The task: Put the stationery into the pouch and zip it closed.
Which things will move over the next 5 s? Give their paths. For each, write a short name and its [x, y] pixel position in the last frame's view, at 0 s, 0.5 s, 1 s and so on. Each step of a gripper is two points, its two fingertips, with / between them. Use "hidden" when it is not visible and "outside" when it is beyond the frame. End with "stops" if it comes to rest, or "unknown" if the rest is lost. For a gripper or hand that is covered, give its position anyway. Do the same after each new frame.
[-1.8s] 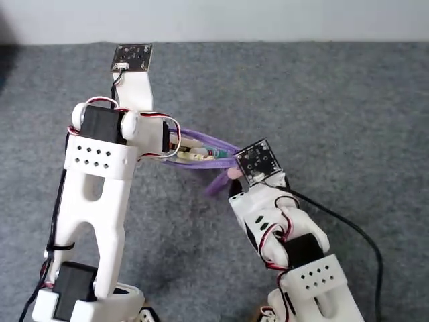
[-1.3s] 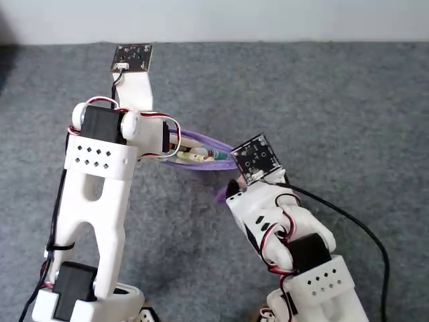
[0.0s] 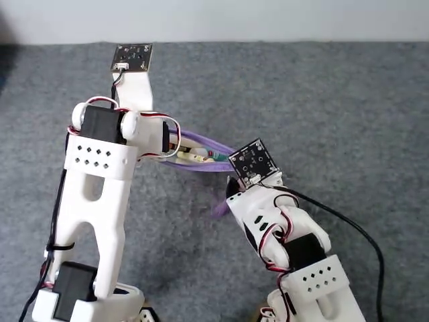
purple mesh zipper pouch: [185, 150] [185, 150] [185, 149] [185, 146] [190, 142] [202, 136] [202, 138] [197, 142] stops
green and white glue stick: [210, 154] [210, 154] [210, 153] [209, 151] [211, 154] [219, 164] hidden hidden hidden hidden hidden
white pen: [188, 143] [188, 143] [188, 142] [187, 141] [191, 141] [202, 142] [205, 146] [204, 149] [203, 149] [201, 148] [199, 148]
orange and black marker: [186, 150] [186, 150] [186, 149] [186, 148] [190, 147] [200, 147] [203, 149] [200, 151] [198, 150] [197, 146] [197, 145]
yellow patterned pen: [192, 157] [192, 157] [192, 156] [192, 155] [195, 152] [203, 147] hidden hidden hidden hidden hidden
left gripper: [136, 138]/[141, 139] [136, 138]/[141, 139] [136, 137]/[141, 139] [136, 137]/[141, 138] [124, 134]/[142, 133] [97, 127]/[146, 121] [121, 150]/[178, 154] [162, 171]/[214, 186] [178, 158]/[226, 173] [162, 154]/[213, 165] [149, 153]/[203, 161]
right gripper: [229, 175]/[260, 163] [230, 176]/[255, 166] [232, 173]/[251, 164] [233, 164]/[247, 158] [237, 149]/[250, 142] [245, 126]/[260, 114] [235, 122]/[250, 108] [219, 129]/[233, 114] [216, 130]/[229, 115] [219, 135]/[231, 121] [220, 140]/[232, 127]

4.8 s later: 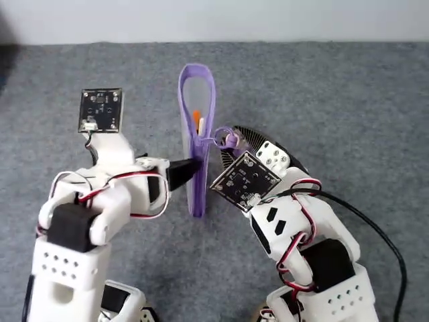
purple mesh zipper pouch: [197, 140] [194, 142] [192, 145] [189, 148] [191, 144] [200, 142] [195, 143] [191, 151] [188, 161] [182, 169] [176, 177]
orange and black marker: [197, 144] [196, 146] [194, 148] [193, 151] [190, 149] [198, 149] [193, 149] hidden hidden hidden hidden
left gripper: [147, 153]/[202, 160] [152, 152]/[203, 161] [157, 152]/[203, 161] [162, 152]/[203, 162] [164, 148]/[194, 157] [168, 142]/[195, 153] [172, 144]/[197, 155] [172, 147]/[193, 155] [170, 150]/[184, 154] [165, 160]/[176, 163] [160, 162]/[172, 165]
right gripper: [222, 139]/[234, 126] [217, 141]/[229, 128] [212, 143]/[224, 130] [206, 146]/[219, 132] [212, 160]/[225, 148] [208, 164]/[221, 154] [209, 165]/[221, 154] [212, 156]/[225, 143] [217, 140]/[233, 123] [216, 115]/[232, 98] [222, 108]/[237, 90]

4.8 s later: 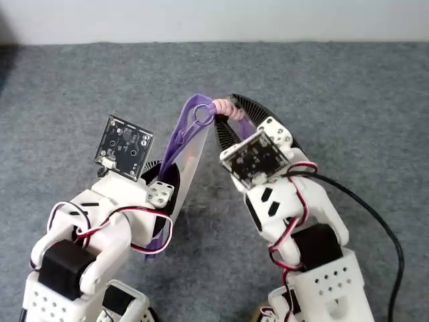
purple mesh zipper pouch: [180, 174] [168, 183] [158, 192] [158, 191] [158, 191] [158, 191] [157, 191] [153, 191] [151, 191] [150, 191] [152, 196]
left gripper: [164, 160]/[176, 164] [152, 166]/[164, 168] [141, 170]/[152, 172] [142, 170]/[153, 172] [142, 170]/[153, 172] [142, 170]/[153, 172] [142, 170]/[153, 172] [140, 169]/[151, 171] [139, 169]/[150, 171] [139, 169]/[152, 171] [139, 164]/[172, 176]
right gripper: [216, 113]/[231, 95] [235, 97]/[247, 82] [252, 87]/[262, 74] [246, 138]/[256, 129] [213, 180]/[225, 168] [213, 199]/[238, 173] [210, 219]/[240, 182] [175, 180]/[202, 155] [165, 159]/[181, 145] [166, 154]/[176, 144] [167, 147]/[178, 135]

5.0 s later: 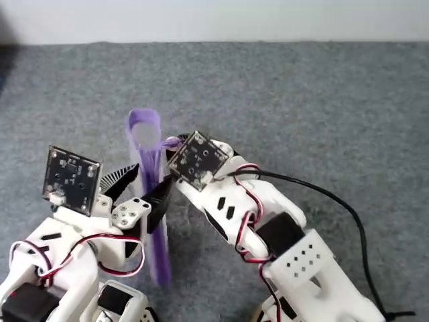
purple mesh zipper pouch: [151, 195] [154, 201] [149, 197] [150, 195] [151, 195] [153, 186] [150, 187] [149, 185] [148, 185] [156, 183] [191, 166]
white pen: hidden hidden hidden hidden hidden hidden hidden hidden hidden [156, 196] [173, 174]
left gripper: [139, 164]/[172, 176] [140, 164]/[176, 177] [140, 165]/[151, 168] [143, 162]/[154, 166] [143, 164]/[155, 167] [132, 170]/[157, 176] [131, 155]/[158, 162] [134, 154]/[151, 159] [135, 154]/[145, 156] [127, 153]/[137, 156] [112, 150]/[121, 152]
right gripper: [167, 147]/[178, 135] [169, 144]/[181, 131] [175, 142]/[186, 127] [178, 124]/[188, 109] [179, 123]/[188, 109] [188, 119]/[199, 105] [183, 123]/[194, 109] [188, 118]/[198, 105] [195, 112]/[205, 100] [215, 112]/[224, 101] [254, 131]/[262, 123]

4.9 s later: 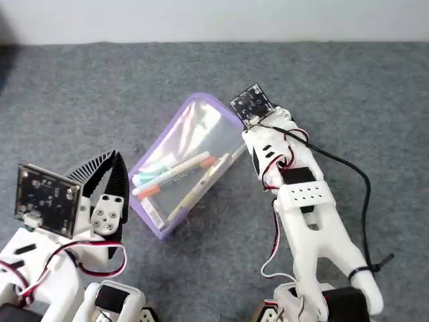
purple mesh zipper pouch: [189, 165] [201, 171] [209, 184] stops
green and white glue stick: [154, 170] [166, 171] [178, 176] stops
white pen: [171, 173] [182, 178] [192, 186] stops
orange and black marker: [177, 178] [187, 184] [196, 193] stops
yellow patterned pen: [198, 187] [206, 196] [212, 209] stops
left gripper: [114, 150]/[119, 152] [104, 150]/[131, 154] [86, 150]/[135, 156] [78, 169]/[121, 168] [79, 183]/[84, 183] [99, 193]/[104, 192] [118, 203]/[124, 202] [126, 213]/[131, 212] [126, 218]/[131, 218] stops
right gripper: [249, 129]/[256, 121] [275, 139]/[284, 133] [294, 151]/[327, 147] [300, 172]/[331, 171] [298, 187]/[307, 186] [299, 200]/[306, 199] [300, 213]/[306, 212] [300, 218]/[306, 218] stops

